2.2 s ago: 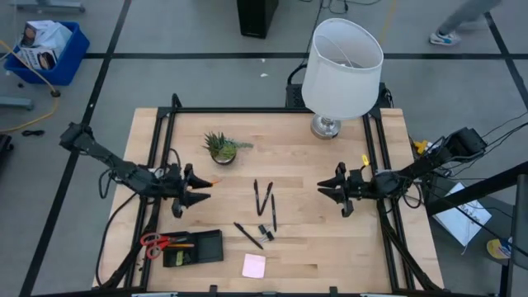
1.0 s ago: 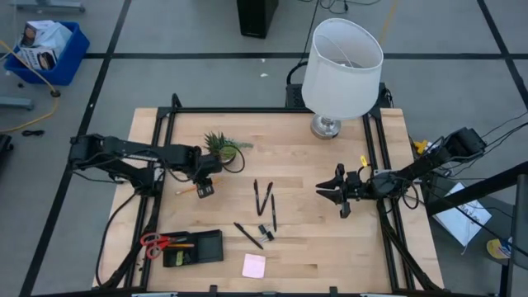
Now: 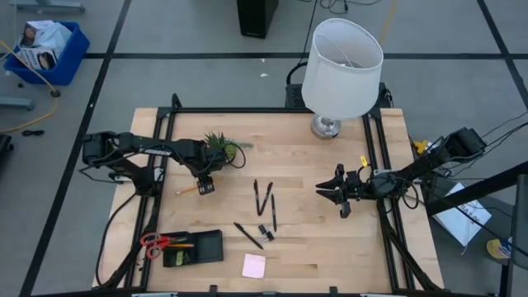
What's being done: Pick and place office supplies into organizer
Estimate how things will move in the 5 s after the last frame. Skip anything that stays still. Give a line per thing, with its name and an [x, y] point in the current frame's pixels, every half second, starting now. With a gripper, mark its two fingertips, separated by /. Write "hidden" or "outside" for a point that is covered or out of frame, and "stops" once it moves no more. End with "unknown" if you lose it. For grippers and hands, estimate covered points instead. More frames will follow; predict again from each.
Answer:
robot's left gripper: [204, 174]/[207, 183] [207, 175]/[209, 184] [207, 177]/[209, 183] [211, 180]/[211, 181] [212, 182]/[212, 183] [211, 181]/[211, 181] [203, 176]/[205, 182] [199, 177]/[203, 186] [200, 180]/[202, 186] stops

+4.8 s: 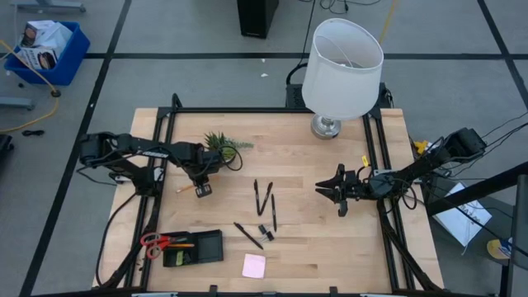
orange pencil: [198, 185] [198, 186] [199, 188] [200, 189] [202, 191] [211, 195] [232, 232] [251, 281] stops
robot's left gripper: [202, 182]/[202, 183] [205, 183]/[205, 183] [204, 184]/[204, 185] [204, 183]/[206, 189] [211, 188]/[211, 188] [221, 190]/[222, 190] [236, 196]/[236, 196] [239, 194]/[239, 195] [248, 200]/[249, 205] [253, 203]/[255, 215] [255, 217]/[254, 229]
robot's right gripper: [316, 189]/[316, 185] [316, 188]/[316, 184] [316, 188]/[316, 184] [316, 188]/[316, 184] [316, 188]/[316, 184] [316, 187]/[317, 182] [316, 186]/[317, 182] [318, 177]/[319, 174] [315, 190]/[315, 185] [304, 209]/[303, 204] [276, 253]/[273, 248]

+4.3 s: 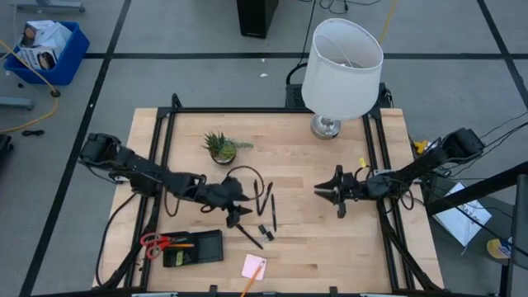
orange pencil: [251, 281] [251, 281] [251, 281] [251, 281] [251, 281] [251, 281] [245, 279] [238, 275] [232, 261] [233, 244] [255, 237]
robot's left gripper: [250, 200]/[252, 210] [255, 212]/[255, 224] [254, 219]/[253, 232] [254, 221]/[253, 234] [253, 225]/[251, 238] [253, 225]/[251, 238] [253, 226]/[251, 239] [253, 226]/[251, 239] [245, 231]/[240, 245] [235, 228]/[230, 242] [237, 221]/[235, 235]
robot's right gripper: [313, 192]/[313, 187] [284, 241]/[281, 236] [264, 258]/[262, 254] [261, 270]/[256, 262] [262, 272]/[255, 264] [262, 271]/[256, 264] [260, 269]/[257, 265] [258, 267]/[258, 266] [251, 250]/[251, 249] [256, 234]/[256, 233] [275, 228]/[275, 227]

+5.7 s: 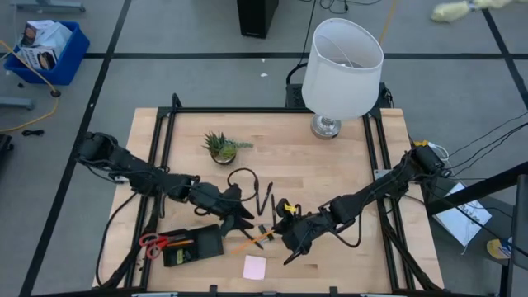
orange pencil: [253, 241] [249, 241] [245, 242] [244, 240] [252, 234] [229, 238] [207, 243] [188, 244] [175, 242] stops
robot's left gripper: [254, 218]/[254, 227] [259, 225]/[259, 233] [264, 230]/[264, 235] [262, 231]/[262, 234] [260, 236]/[260, 237] [254, 247]/[254, 248] [227, 235]/[227, 237] [195, 239]/[195, 241] [187, 238]/[187, 240] [188, 237]/[188, 239] [192, 226]/[192, 228]
robot's right gripper: [272, 229]/[271, 228] [269, 228]/[268, 227] [267, 227]/[266, 226] [267, 227]/[266, 226] [265, 232]/[263, 229] [283, 233]/[281, 228] [291, 220]/[290, 215] stops

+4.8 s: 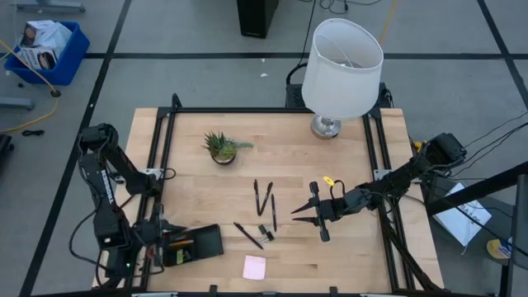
robot's left gripper: [190, 230]/[190, 232] [192, 223]/[193, 229] [193, 221]/[194, 237] [209, 211]/[213, 226] [225, 195]/[231, 208] [232, 184]/[238, 197] [234, 185]/[239, 198] [223, 175]/[226, 189] [214, 176]/[216, 191] stops
robot's right gripper: [292, 218]/[291, 213] [291, 218]/[291, 213] [291, 218]/[291, 213] [287, 216]/[286, 207] [276, 216]/[274, 201] [277, 214]/[276, 200] [266, 219]/[267, 207] [243, 227]/[247, 215] [236, 237]/[239, 225] [241, 231]/[244, 220] [243, 228]/[243, 226]

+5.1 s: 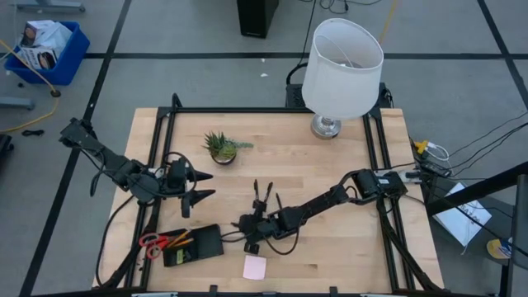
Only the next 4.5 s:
black pen: [248, 231] [248, 230] [245, 223] [243, 206] [243, 203] stops
black pen: [281, 210] [296, 207] [305, 204] stops
robot's left gripper: [214, 176]/[216, 190] [218, 177]/[221, 191] [219, 176]/[222, 191] [218, 178]/[218, 193] [224, 180]/[226, 195] [230, 186]/[232, 202] [229, 186]/[232, 201] [230, 192]/[231, 198] stops
robot's right gripper: [243, 227]/[243, 226] [240, 226]/[240, 225] [236, 220]/[236, 219] [236, 203]/[237, 202] [237, 199]/[237, 198] [235, 199]/[235, 197] stops

